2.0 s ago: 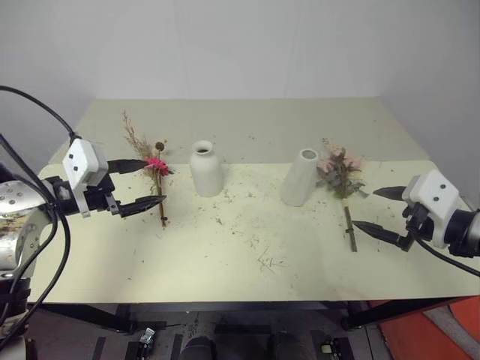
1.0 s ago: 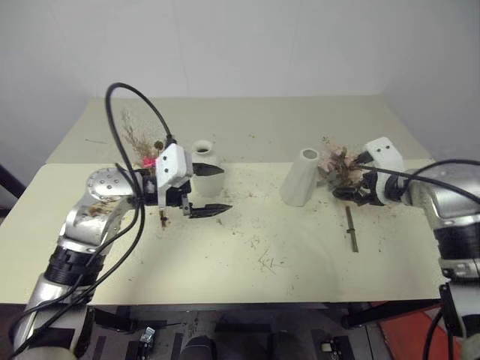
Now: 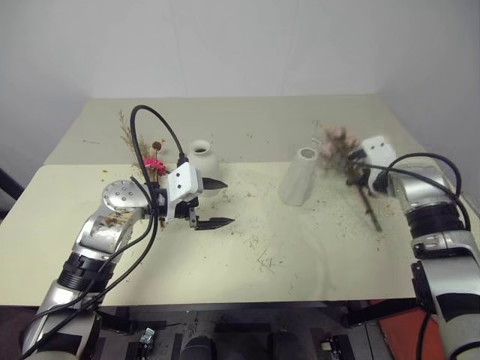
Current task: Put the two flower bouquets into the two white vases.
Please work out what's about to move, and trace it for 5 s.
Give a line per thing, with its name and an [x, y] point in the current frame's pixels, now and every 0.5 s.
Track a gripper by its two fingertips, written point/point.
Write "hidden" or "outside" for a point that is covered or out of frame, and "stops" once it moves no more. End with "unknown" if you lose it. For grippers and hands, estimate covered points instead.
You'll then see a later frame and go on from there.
pink rose bouquet: [347, 166] [356, 83] [352, 46] [347, 38] [342, 48] [335, 62] [325, 79] [318, 97] [331, 103] [340, 103] [343, 103]
left gripper: [228, 186]/[235, 220] [222, 185]/[229, 219] [215, 184]/[222, 217] [211, 184]/[218, 217] [211, 183]/[219, 216] [213, 182]/[221, 215] [215, 181]/[222, 214] [214, 181]/[222, 214] [158, 153]/[184, 174] [153, 163]/[183, 173] [147, 178]/[171, 183]
right gripper: [349, 172]/[349, 180] [353, 107]/[350, 110] [342, 80]/[339, 81] [332, 78]/[328, 78] [326, 92]/[322, 92] [320, 109]/[316, 110] [317, 121]/[298, 123] [318, 138]/[290, 145] [309, 162]/[287, 188] [277, 164]/[262, 197] [273, 164]/[257, 195]

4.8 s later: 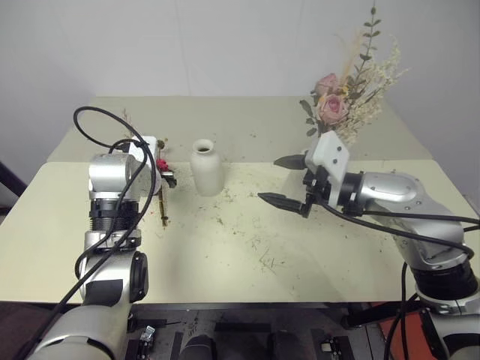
magenta daisy bouquet with dried grass: [152, 165] [153, 164] [140, 128] [123, 68] [131, 37] [140, 40] [158, 48] [172, 59] [189, 77] [173, 88] [160, 94]
left gripper: [144, 175]/[174, 183] [152, 181]/[167, 184] [152, 157]/[157, 157] [149, 99]/[153, 97] [161, 61]/[165, 58] [168, 68]/[173, 67] [182, 81]/[187, 81] [193, 98]/[198, 97] [186, 108]/[207, 114] [181, 125]/[202, 137] [161, 151]/[178, 171]
right gripper: [273, 163]/[257, 194] [274, 167]/[258, 197] [276, 169]/[259, 199] [284, 171]/[265, 200] [297, 174]/[274, 200] [302, 174]/[277, 200] [303, 177]/[278, 203] [309, 176]/[283, 201] [312, 176]/[285, 201] [312, 176]/[286, 201] [321, 178]/[295, 202]

